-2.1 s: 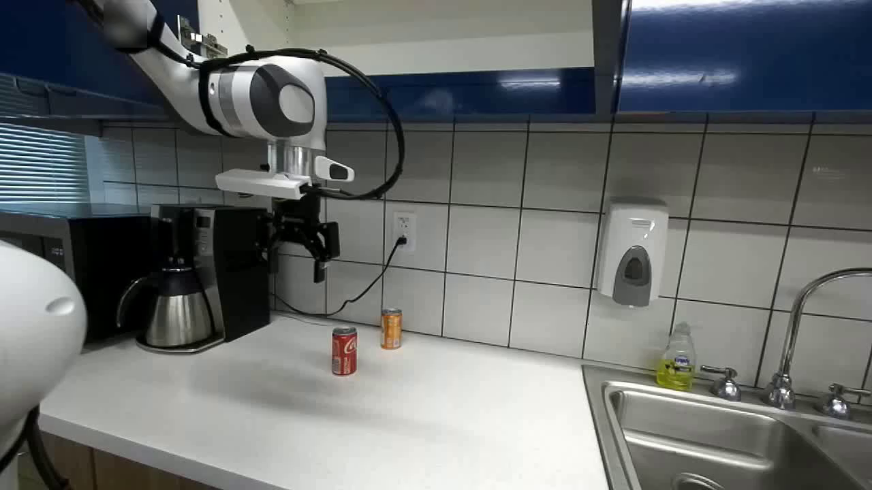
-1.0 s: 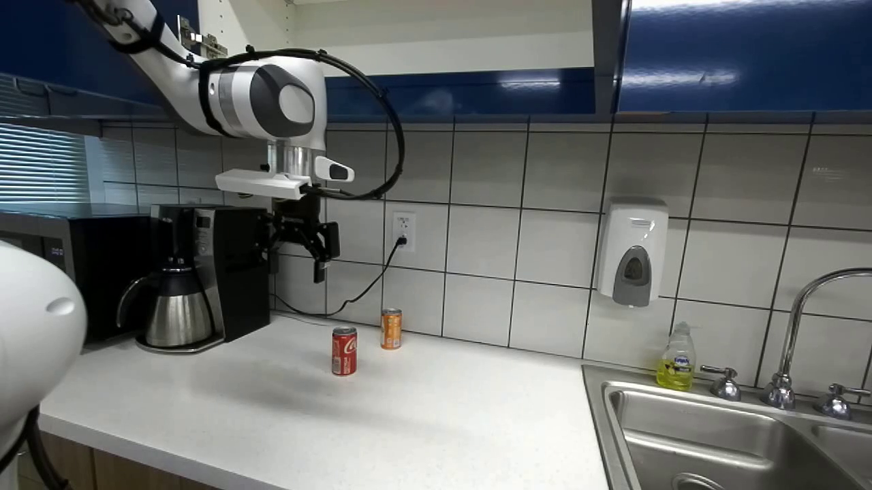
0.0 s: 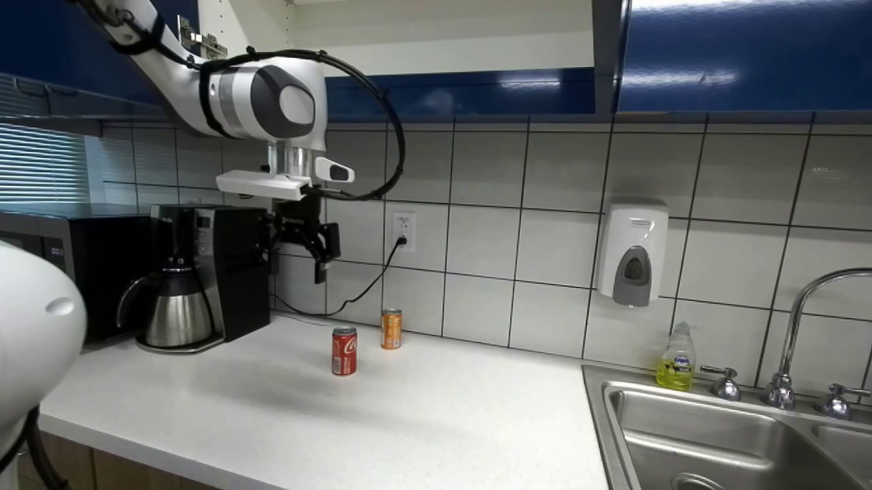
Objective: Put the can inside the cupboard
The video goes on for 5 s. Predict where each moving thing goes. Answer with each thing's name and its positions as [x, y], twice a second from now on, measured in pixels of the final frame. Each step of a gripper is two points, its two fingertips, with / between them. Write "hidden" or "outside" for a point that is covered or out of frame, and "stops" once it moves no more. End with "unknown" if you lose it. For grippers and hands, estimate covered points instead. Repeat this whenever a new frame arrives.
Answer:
gripper: [320, 282]/[276, 275] [339, 309]/[297, 304] [357, 345]/[318, 341] [357, 351]/[320, 350] [354, 346]/[318, 345] [355, 347]/[319, 347] [362, 349]/[327, 349] [365, 352]/[332, 353] [363, 351]/[340, 351] [368, 351]/[345, 351] [367, 335]/[344, 336]

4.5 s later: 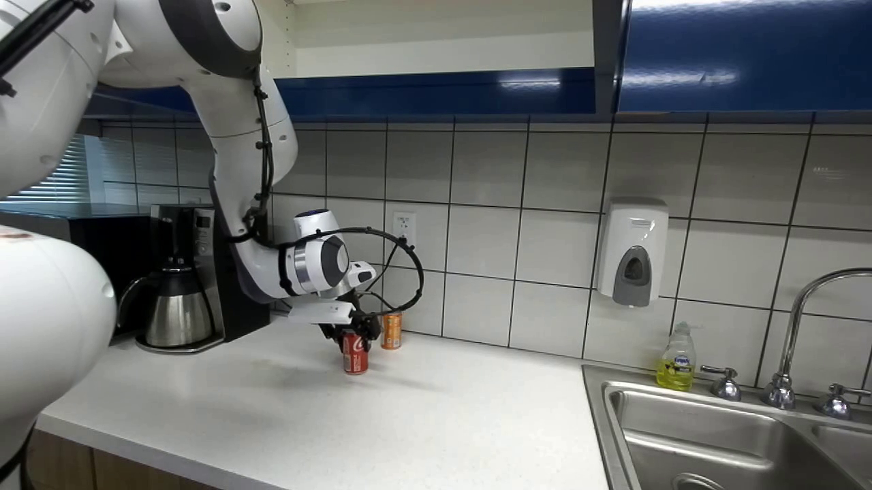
red Coca-Cola can: [354, 350] [348, 335] [338, 320] [319, 304] [304, 275] [293, 232] [286, 187] [283, 140] [280, 93] [276, 54] [285, 35]
gripper: [368, 350]/[345, 351] [366, 334]/[343, 335] [352, 323]/[328, 324] [334, 307]/[309, 308] [320, 279]/[294, 281] [310, 232]/[283, 235] [303, 191]/[276, 196] [304, 140]/[278, 146] [300, 92]/[274, 100] [295, 55]/[269, 63] [303, 31]/[278, 39]

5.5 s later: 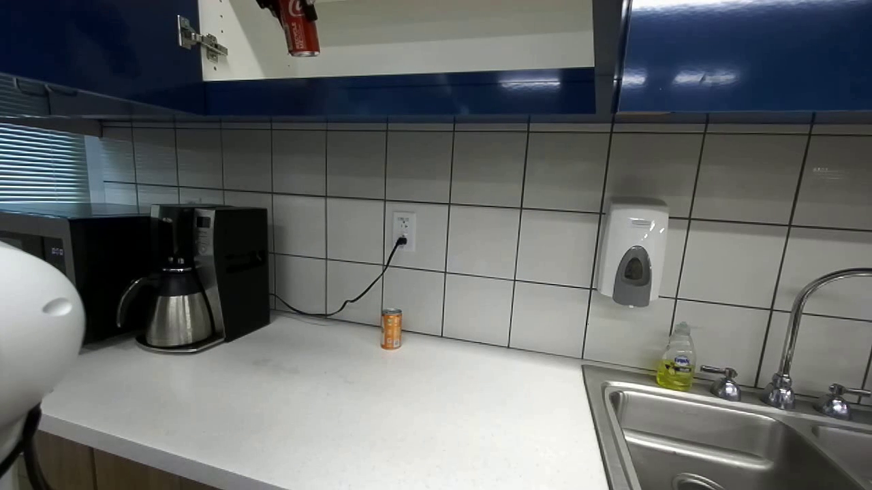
red Coca-Cola can: [300, 23] [316, 24] [335, 38] [352, 51] [356, 52] stops
gripper: [316, 22]/[293, 31] [332, 23]/[310, 30] [352, 40]/[331, 47] [368, 54]/[347, 60] [373, 56]/[352, 61] [374, 54]/[354, 61] [378, 50]/[349, 59] [372, 44]/[343, 52] [356, 51]/[326, 58] [333, 46]/[301, 54] [315, 82]/[281, 90]

